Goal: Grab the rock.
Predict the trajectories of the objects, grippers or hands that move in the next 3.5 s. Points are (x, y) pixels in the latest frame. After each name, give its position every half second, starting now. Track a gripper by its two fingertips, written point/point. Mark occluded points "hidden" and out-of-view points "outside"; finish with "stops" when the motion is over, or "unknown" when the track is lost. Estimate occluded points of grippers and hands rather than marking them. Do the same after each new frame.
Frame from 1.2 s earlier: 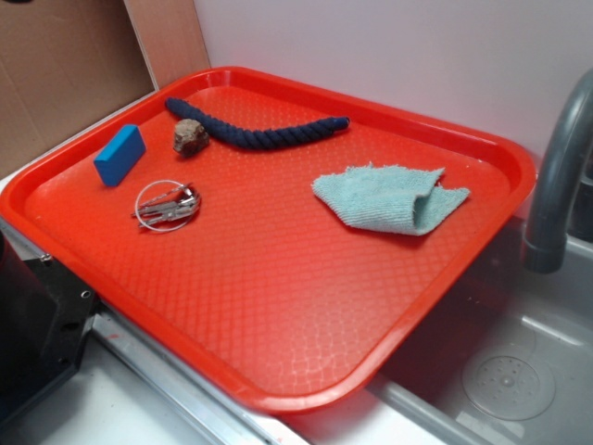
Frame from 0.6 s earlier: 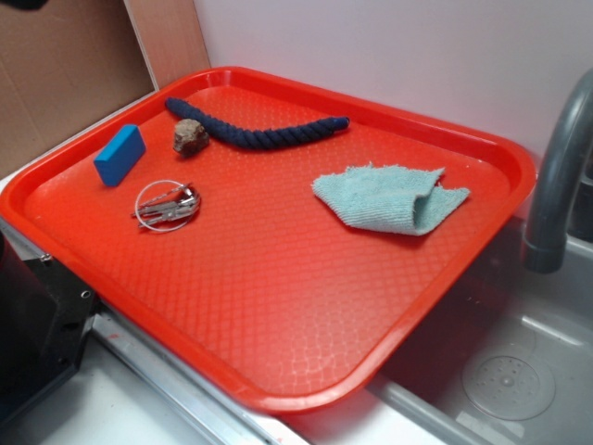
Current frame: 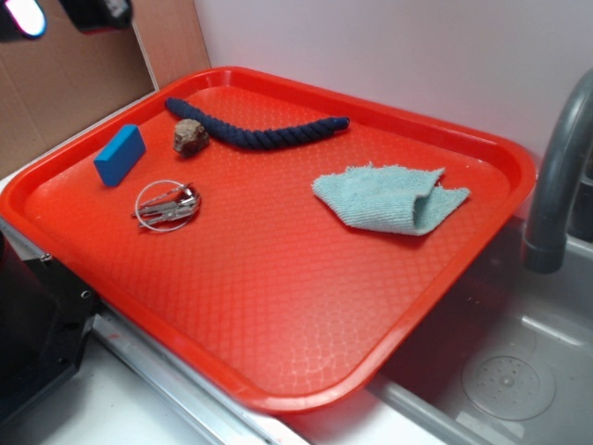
brown rock: (190, 137) (190, 137) (190, 137) (190, 137) (194, 137) (194, 131) (175, 102) (148, 73)
robot's right gripper: (39, 32)/(109, 22) (97, 90)/(164, 77) (135, 120)/(197, 113) (159, 130)/(218, 127) (180, 130)/(220, 129) (183, 133)/(218, 133) (170, 98)/(210, 99) (151, 64)/(191, 65)

